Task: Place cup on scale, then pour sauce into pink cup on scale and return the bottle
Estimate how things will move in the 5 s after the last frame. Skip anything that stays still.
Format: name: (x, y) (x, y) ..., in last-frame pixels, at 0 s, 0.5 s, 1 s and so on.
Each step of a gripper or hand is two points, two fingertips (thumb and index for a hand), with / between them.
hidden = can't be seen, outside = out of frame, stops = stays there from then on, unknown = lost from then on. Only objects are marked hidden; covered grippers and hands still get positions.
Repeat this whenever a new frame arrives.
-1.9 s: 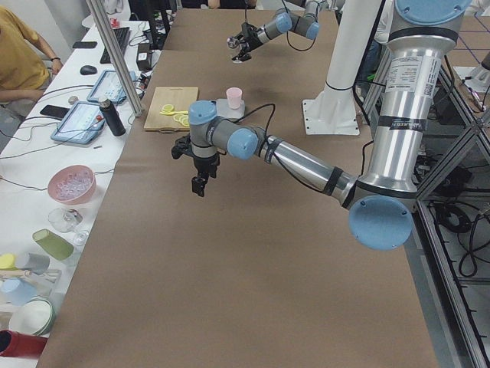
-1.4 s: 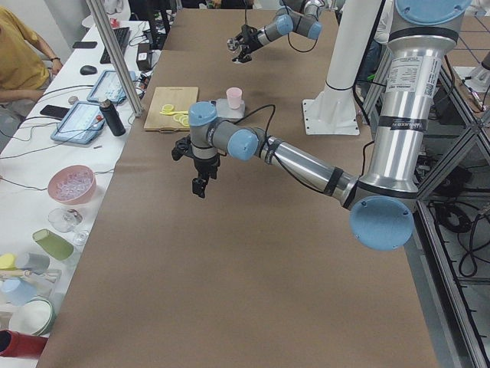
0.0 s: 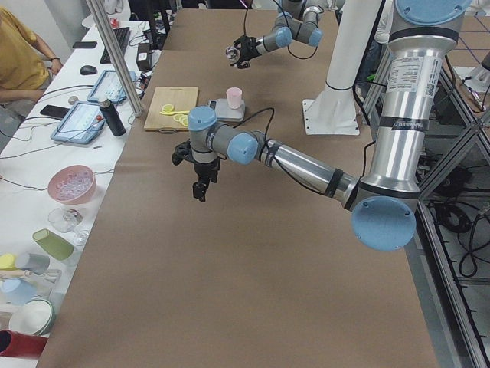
clear glass sauce bottle: (234, 54) (234, 57) (232, 59) (231, 60) (230, 60) (229, 62) (228, 63) (229, 65) (230, 66) stops
robot's left gripper: (203, 201)/(214, 183) (203, 203)/(214, 185) (203, 204)/(214, 186) (203, 205)/(214, 187) (202, 207)/(213, 190) (202, 208)/(213, 190) (203, 210)/(214, 192) stops

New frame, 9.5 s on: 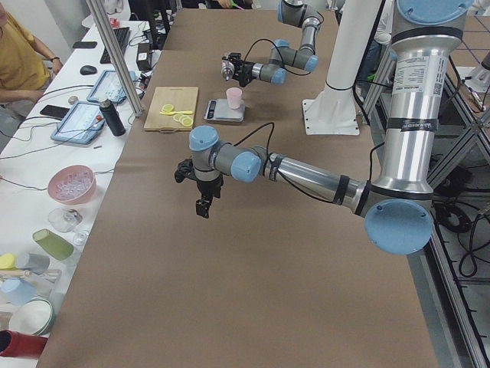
clear glass sauce bottle: (228, 70) (228, 69) (228, 69) (228, 67) (230, 64) (233, 59) (235, 53) (237, 48) (236, 44) (235, 41) (235, 40)
robot's right gripper: (224, 69)/(222, 58) (224, 69)/(223, 58) (223, 68)/(222, 57) (223, 67)/(222, 56) (225, 64)/(224, 53) (229, 61)/(228, 49) (233, 61)/(232, 49) (235, 53)/(234, 40) stops

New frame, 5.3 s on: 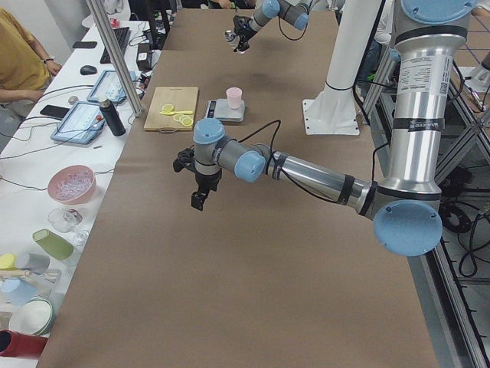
clear glass sauce bottle: (235, 40) (236, 35) (238, 31) (239, 28) (240, 32) (240, 35) (240, 37) (239, 38) (239, 39) stops
hand on the right: (54, 74)/(59, 75) (54, 74)/(59, 75) (54, 74)/(59, 75) (53, 72)/(59, 74) (51, 67)/(58, 68) (50, 62)/(58, 63) (48, 60)/(57, 60) (48, 59)/(55, 59) stops
robot's right gripper: (234, 50)/(232, 40) (236, 47)/(233, 38) (237, 41)/(234, 32) (237, 39)/(235, 30) (238, 41)/(236, 34) (239, 43)/(237, 36) (237, 43)/(236, 36) (237, 43)/(236, 37) (236, 47)/(235, 41) stops

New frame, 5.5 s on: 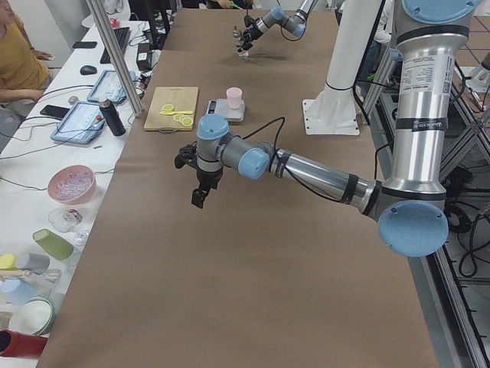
robot's right gripper: (238, 51)/(237, 45) (238, 51)/(237, 45) (238, 52)/(237, 45) (237, 51)/(236, 44) (237, 50)/(235, 44) (237, 51)/(236, 44) (238, 51)/(236, 43) (239, 50)/(237, 42) (241, 48)/(239, 40) (244, 45)/(241, 37) (247, 45)/(244, 37)

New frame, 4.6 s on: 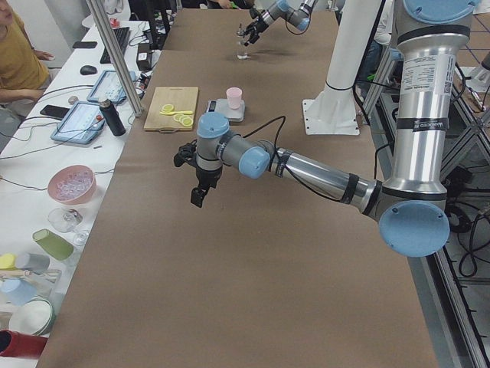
hand on the left: (44, 94)/(46, 98) (44, 94)/(46, 98) (44, 94)/(46, 98) (44, 94)/(46, 98) (44, 94)/(46, 98) (44, 94)/(46, 98) (44, 94)/(46, 98) (40, 92)/(43, 96) (37, 90)/(39, 94) (32, 90)/(34, 94) (24, 95)/(26, 100)
robot's right gripper: (244, 45)/(242, 37) (248, 45)/(245, 37) (249, 43)/(246, 36) (251, 41)/(248, 34) (254, 41)/(251, 36) (253, 32)/(251, 27) (253, 27)/(251, 22) (245, 23)/(244, 17) (241, 18)/(239, 12) (241, 18)/(240, 12) (238, 13)/(238, 7)

